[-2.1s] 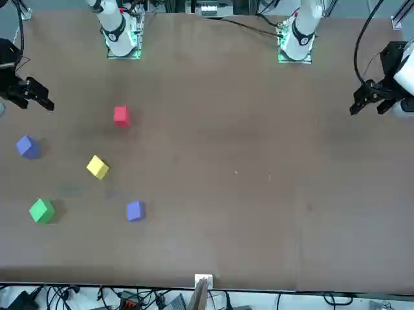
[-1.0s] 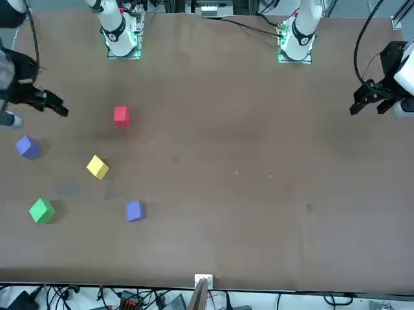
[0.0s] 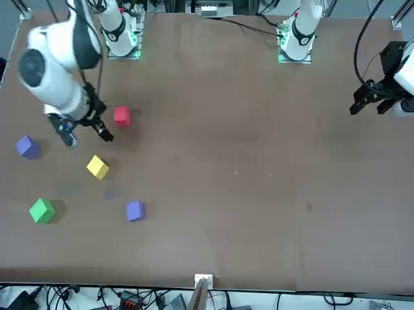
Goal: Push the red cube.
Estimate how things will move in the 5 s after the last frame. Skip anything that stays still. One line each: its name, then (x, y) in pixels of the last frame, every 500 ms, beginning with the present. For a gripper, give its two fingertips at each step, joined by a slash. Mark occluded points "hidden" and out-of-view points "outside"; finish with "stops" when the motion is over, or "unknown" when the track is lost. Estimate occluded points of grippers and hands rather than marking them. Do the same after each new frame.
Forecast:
red cube: (122, 116) (122, 116) (122, 116) (122, 116) (122, 116) (122, 116) (122, 116) (120, 117) (118, 118) (115, 118) (112, 119)
left gripper: (111, 139)/(107, 139) (120, 139)/(116, 140) (123, 135)/(119, 137) (127, 131)/(123, 132) (131, 129)/(127, 130) (133, 127)/(129, 128) (134, 126)/(130, 127) (133, 126)/(129, 127) (128, 127)/(124, 128) (122, 128)/(118, 129) (117, 129)/(113, 130)

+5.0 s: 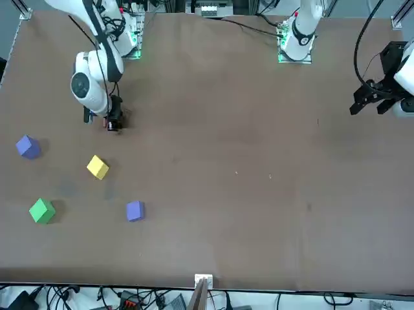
red cube: (112, 119) (103, 119) (94, 119) (87, 116) (80, 113) (73, 109) (67, 106) (62, 105) (57, 104) (54, 103) (49, 103)
left gripper: (117, 129)/(113, 130) (105, 129)/(101, 130) (94, 129)/(89, 129) (85, 127)/(80, 127) (78, 124)/(73, 123) (72, 120)/(68, 120) (67, 115)/(63, 115) (63, 113)/(58, 113) (58, 111)/(54, 111) (54, 112)/(49, 111) (50, 112)/(45, 112)

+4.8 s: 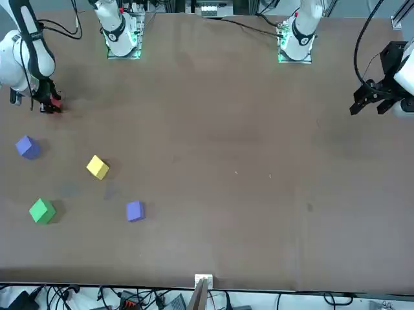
left gripper: (51, 112)/(47, 112) (48, 112)/(44, 112) (47, 113)/(42, 113) (49, 115)/(44, 116) (54, 119)/(50, 120) (56, 129)/(49, 131) (53, 134)/(43, 129) (50, 129)/(27, 123) (47, 123)/(21, 120) (48, 102)/(21, 103) (49, 97)/(22, 98)

